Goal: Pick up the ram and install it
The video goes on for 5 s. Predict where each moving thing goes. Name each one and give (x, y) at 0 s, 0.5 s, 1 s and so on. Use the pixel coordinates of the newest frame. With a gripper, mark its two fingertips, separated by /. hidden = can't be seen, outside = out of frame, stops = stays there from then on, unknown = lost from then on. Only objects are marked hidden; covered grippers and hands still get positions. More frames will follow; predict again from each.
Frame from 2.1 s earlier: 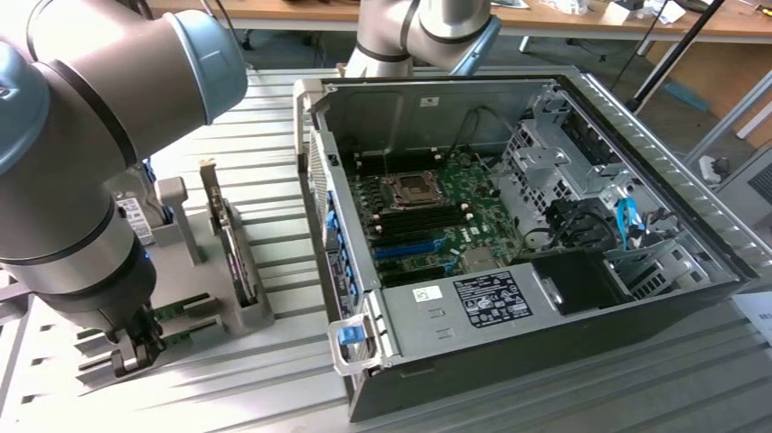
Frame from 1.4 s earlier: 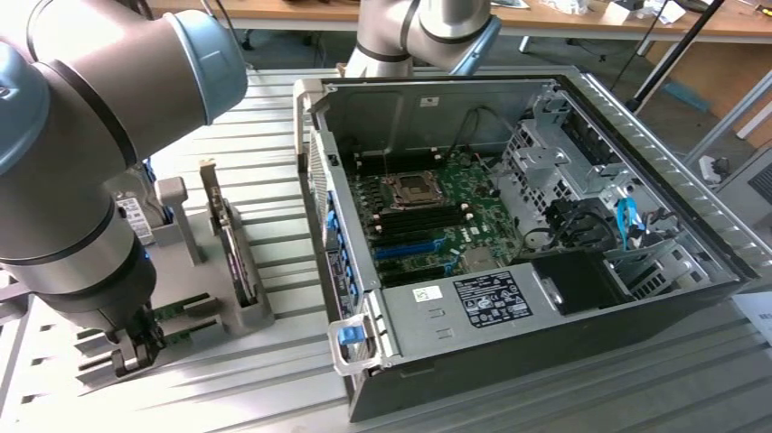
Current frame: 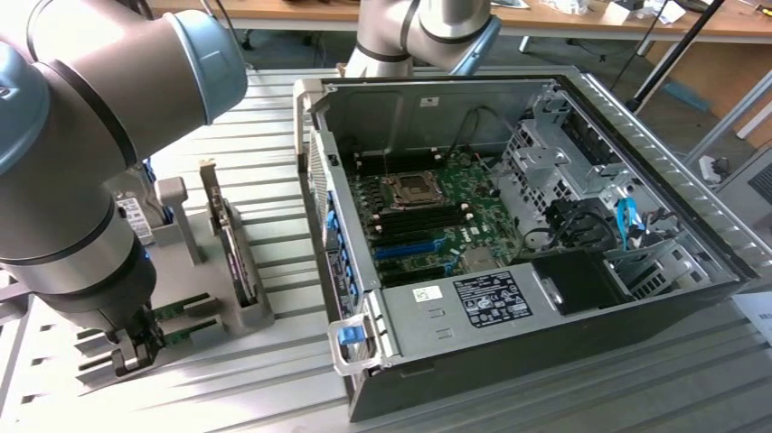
green RAM stick: (150, 346) (149, 346) (147, 343) (144, 340) (141, 337) (137, 333) (134, 330) (131, 326) (126, 322) (122, 318) (120, 315)
gripper: (156, 342)/(157, 344) (156, 342)/(156, 343) (154, 339)/(154, 341) (152, 337)/(152, 339) (150, 334)/(150, 336) (147, 331)/(148, 333) (143, 326)/(143, 328) (139, 321)/(139, 323) (135, 316)/(135, 318) (132, 312)/(132, 314) (130, 309)/(130, 311)

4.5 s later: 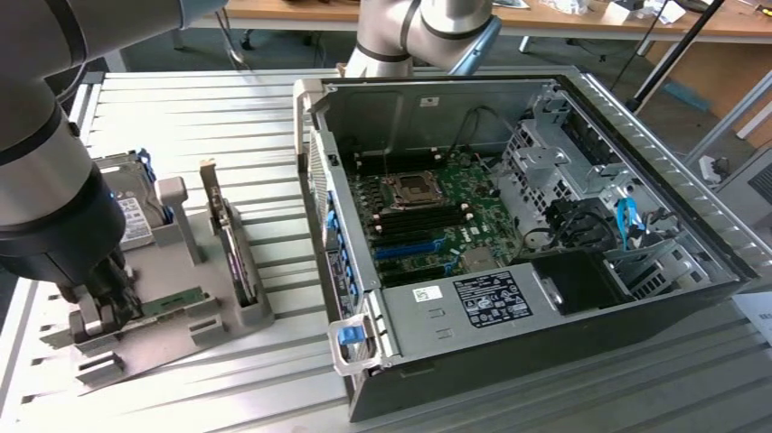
green RAM stick: (122, 318) (120, 315) (116, 311) (112, 306) (107, 301) (95, 289) (87, 276) (80, 260) (99, 257) (119, 255) (139, 253)
gripper: (132, 312)/(132, 314) (130, 309)/(130, 311) (127, 306)/(127, 308) (122, 300)/(123, 302) (117, 293)/(117, 295) (106, 279)/(106, 281) (95, 265)/(95, 267) (85, 253)/(86, 255) (89, 251)/(90, 254) (119, 248)/(120, 250) (152, 243)/(152, 246)

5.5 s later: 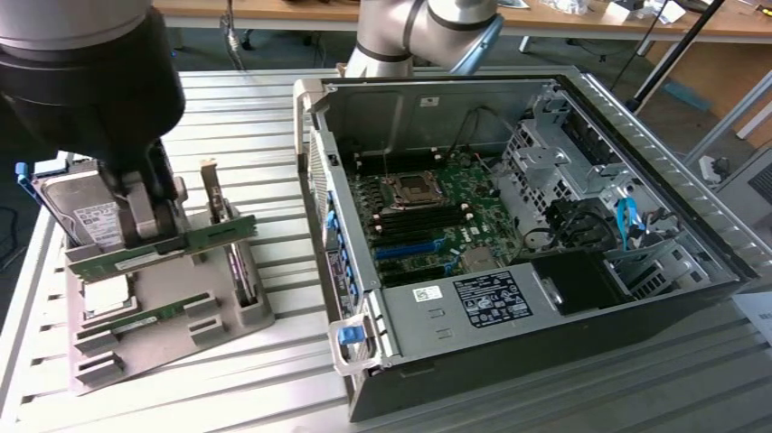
green RAM stick: (164, 249) (198, 245) (230, 241) (262, 237) (298, 233) (358, 226) (394, 222) (421, 217) (436, 211) (452, 206) (467, 201)
gripper: (180, 240)/(180, 242) (209, 236)/(209, 238) (241, 232)/(242, 234) (267, 229)/(268, 231) (310, 224)/(311, 226) (358, 218)/(359, 220) (385, 215)/(386, 217) (444, 201)/(445, 203) (464, 197)/(465, 199) (469, 196)/(470, 197) (471, 194)/(472, 196)

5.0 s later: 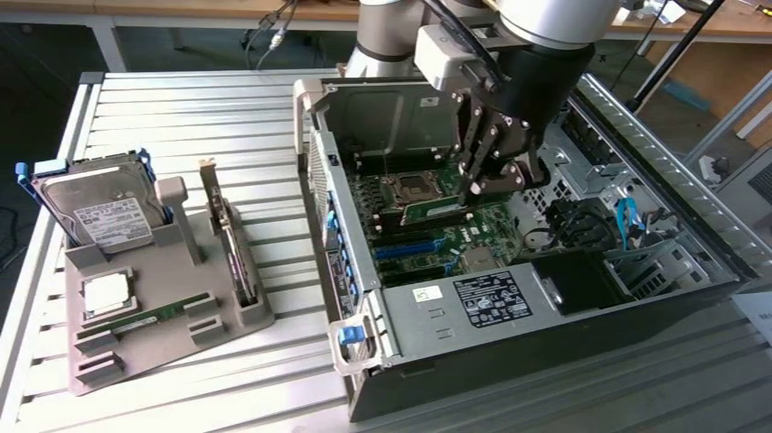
green RAM stick: (467, 201) (482, 198) (497, 195) (515, 189) (529, 185) (534, 184) (535, 184) (534, 184) (521, 182) (509, 181) (493, 181)
gripper: (471, 194)/(472, 196) (483, 193)/(483, 195) (502, 189)/(504, 190) (517, 183)/(518, 185) (529, 180)/(530, 181) (534, 179)/(535, 181) (534, 179)/(535, 181) (534, 179)/(535, 181) (521, 175)/(522, 176) (504, 173)/(504, 174) (493, 176)/(494, 178)

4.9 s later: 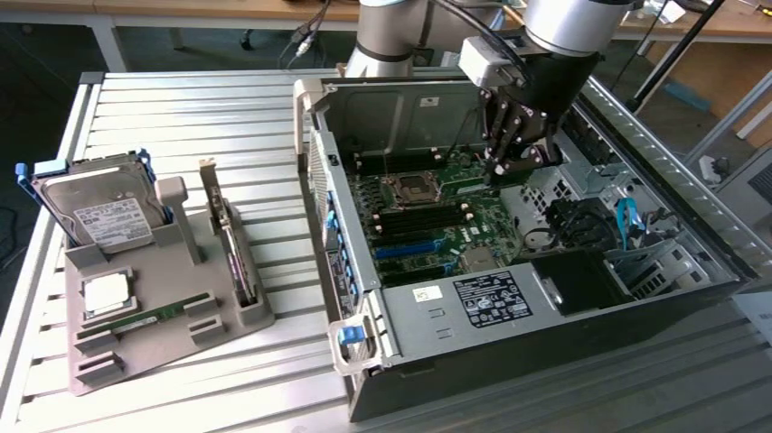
green RAM stick: (498, 179) (472, 186) (459, 190) (450, 193) (444, 196) (440, 199) (437, 203) (434, 207) (432, 210) stops
gripper: (495, 175)/(496, 176) (480, 180)/(481, 182) (459, 186)/(459, 187) (453, 189)/(453, 190) (450, 192)/(451, 193) (446, 194)/(447, 196) (443, 199)/(444, 200) (441, 202)/(441, 203) (438, 205)/(439, 206) stops

